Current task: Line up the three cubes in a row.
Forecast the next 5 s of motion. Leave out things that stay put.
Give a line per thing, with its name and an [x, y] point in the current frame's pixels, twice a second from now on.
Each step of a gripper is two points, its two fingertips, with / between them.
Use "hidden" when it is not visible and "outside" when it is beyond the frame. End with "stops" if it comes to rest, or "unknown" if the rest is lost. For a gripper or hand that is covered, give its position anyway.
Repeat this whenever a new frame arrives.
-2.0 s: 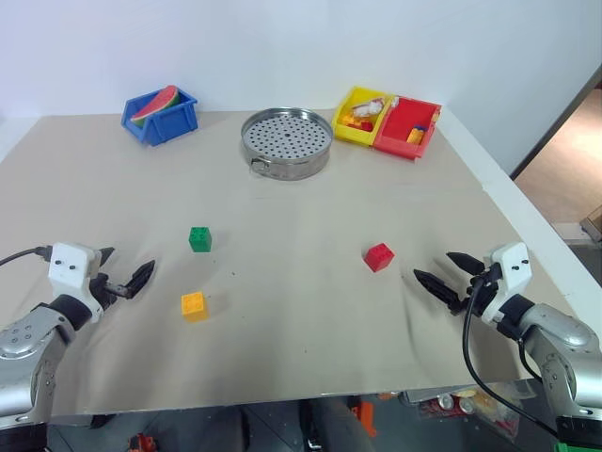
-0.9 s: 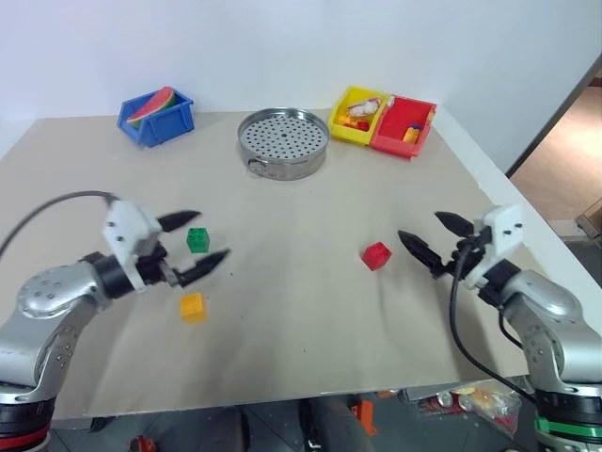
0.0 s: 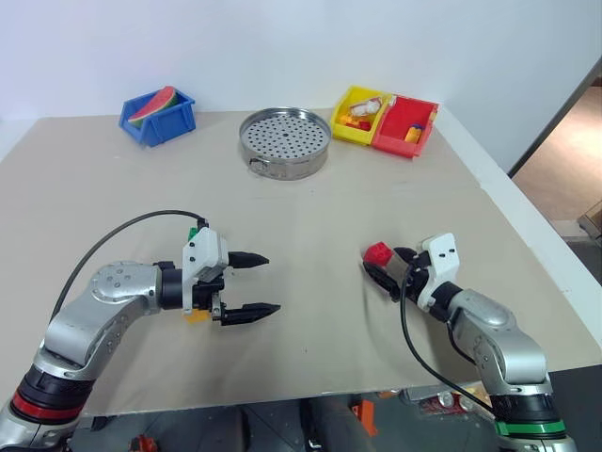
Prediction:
red cube: [378, 257] [360, 248] [327, 247] [316, 265] stops
green cube: [199, 239] [199, 239] [199, 239] [199, 239] [199, 239] [199, 239] [199, 239] [200, 239] [200, 238] [198, 235] [220, 234]
left gripper: [280, 307]/[270, 261] [272, 308]/[257, 265] [256, 303]/[237, 263] [244, 291]/[220, 254] [223, 258]/[191, 231] [195, 232]/[154, 222] [217, 237]/[175, 228] [222, 241]/[184, 233] [208, 239]/[188, 234] [206, 238]/[187, 231] [226, 239]/[210, 228]
right gripper: [362, 262]/[393, 249] [351, 256]/[367, 243] [322, 258]/[331, 239] [313, 273]/[318, 250] [312, 268]/[313, 232] [309, 267]/[312, 226] [312, 262]/[315, 221] [306, 249]/[312, 211] [305, 242]/[313, 202] [307, 242]/[315, 202] [310, 242]/[318, 202]

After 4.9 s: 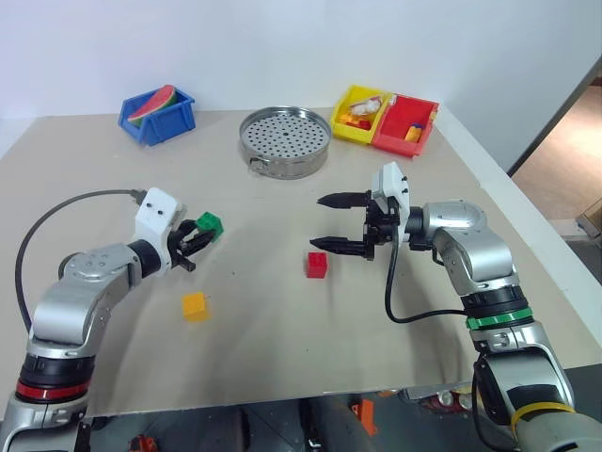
green cube: [209, 227] [264, 261] [274, 269] stops
left gripper: [215, 232]/[198, 222] [267, 267]/[258, 250] [276, 275]/[268, 257] [279, 274]/[272, 256] [278, 276]/[271, 257] [280, 277]/[274, 242] [252, 257]/[226, 228] [218, 249]/[172, 233] [213, 284]/[168, 271] [205, 291]/[160, 283] [208, 292]/[166, 284]
right gripper: [309, 241]/[317, 202] [314, 244]/[322, 203] [318, 248]/[327, 208] [320, 252]/[329, 212] [322, 253]/[330, 214] [323, 258]/[331, 218] [324, 260]/[329, 220] [323, 263]/[326, 222] [323, 266]/[327, 225] [325, 279]/[321, 233] [324, 289]/[316, 240]

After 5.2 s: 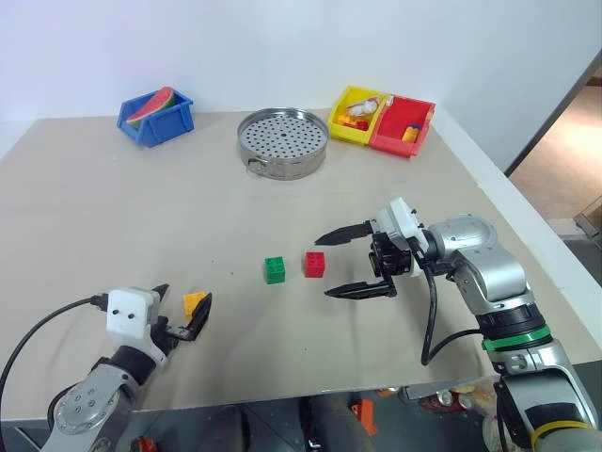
yellow cube: [197, 306] [193, 307] [192, 304] [194, 306] [192, 305] [193, 302] [196, 295] [207, 282] [222, 270] [228, 264] [230, 268]
left gripper: [211, 292]/[169, 283] [207, 295]/[165, 286] [205, 292]/[162, 282] [213, 291]/[171, 281] [212, 295]/[175, 287] [213, 295]/[185, 287] [216, 290]/[193, 281] [226, 278]/[206, 266] [240, 267]/[223, 253] [246, 262]/[228, 248] [249, 264]/[229, 252]
right gripper: [324, 293]/[314, 243] [323, 292]/[314, 243] [324, 294]/[315, 244] [324, 296]/[315, 247] [325, 299]/[316, 249] [325, 299]/[316, 249] [325, 298]/[316, 248] [324, 295]/[317, 247] [320, 286]/[315, 240] stops

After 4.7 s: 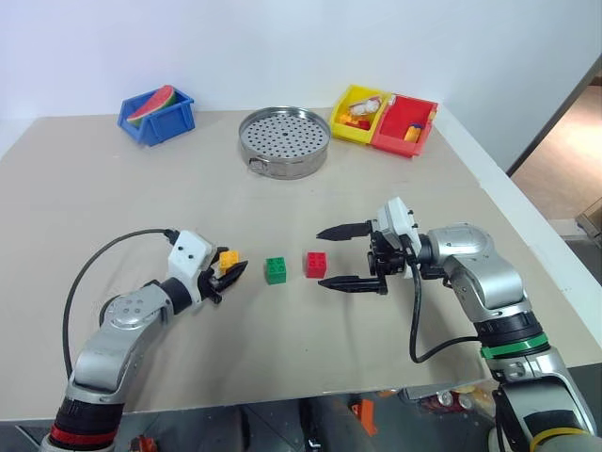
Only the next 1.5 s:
left gripper: [248, 261]/[229, 248] [249, 266]/[229, 255] [249, 264]/[223, 247] [249, 262]/[217, 239]

